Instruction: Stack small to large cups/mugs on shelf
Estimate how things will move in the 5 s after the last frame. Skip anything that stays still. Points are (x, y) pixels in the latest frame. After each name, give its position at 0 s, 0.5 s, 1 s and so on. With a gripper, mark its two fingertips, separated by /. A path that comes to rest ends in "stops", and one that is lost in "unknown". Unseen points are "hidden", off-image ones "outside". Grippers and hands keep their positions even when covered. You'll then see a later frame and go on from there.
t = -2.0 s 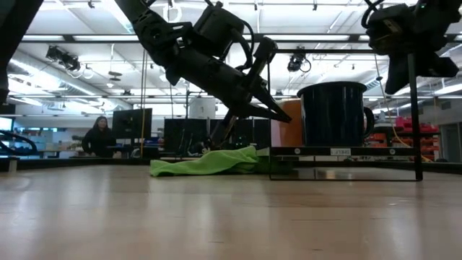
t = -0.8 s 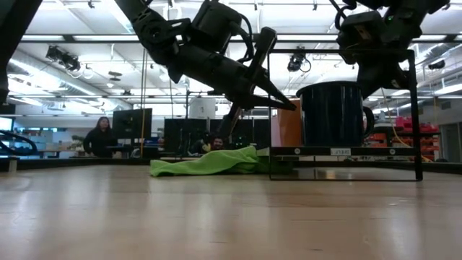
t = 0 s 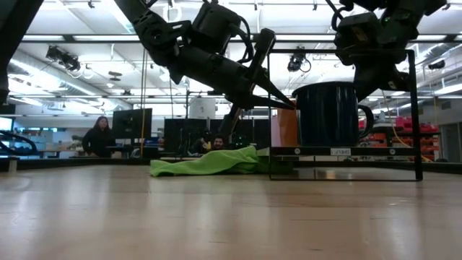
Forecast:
robot's left gripper: (292, 108)/(293, 106) (290, 109)/(291, 107) (292, 108)/(292, 107) (292, 107)/(292, 106) (291, 109)/(292, 106) (286, 110)/(287, 108) (280, 113)/(280, 111) (277, 113)/(277, 113) stops
robot's right gripper: (355, 101)/(355, 101) (352, 99)/(352, 99) (350, 101)/(350, 101) (356, 103)/(356, 103) (356, 105)/(356, 105) (353, 100)/(353, 101) (347, 105)/(347, 105) (337, 113)/(337, 113) (332, 116)/(332, 116) (329, 115)/(329, 115) (328, 114)/(328, 114)

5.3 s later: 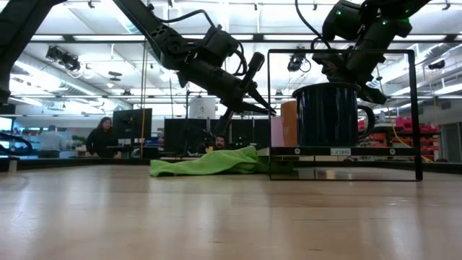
robot's left gripper: (274, 114)/(275, 113) (275, 113)/(275, 112) (268, 99)/(268, 98) (235, 61)/(235, 60) (196, 33)/(196, 31) outside outside outside outside outside outside
robot's right gripper: (328, 114)/(328, 114) (335, 108)/(336, 109) (345, 89)/(346, 90) (349, 67)/(350, 68) (355, 12)/(355, 13) outside outside outside outside outside outside

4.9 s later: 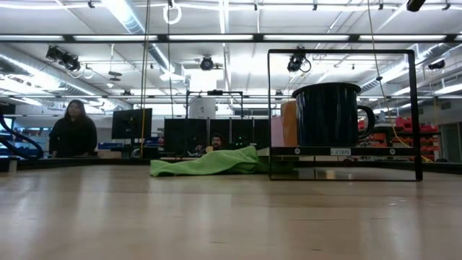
robot's left gripper: outside outside outside outside outside outside (80, 26)/(76, 23) (110, 58)/(109, 56) (120, 71)/(120, 70) (121, 72)/(122, 72) (122, 67)/(122, 67)
robot's right gripper: outside outside outside outside outside (364, 14)/(364, 15) (358, 30)/(357, 31) (348, 63)/(348, 64) (348, 77)/(348, 78) (348, 85)/(348, 85) (348, 85)/(348, 85)

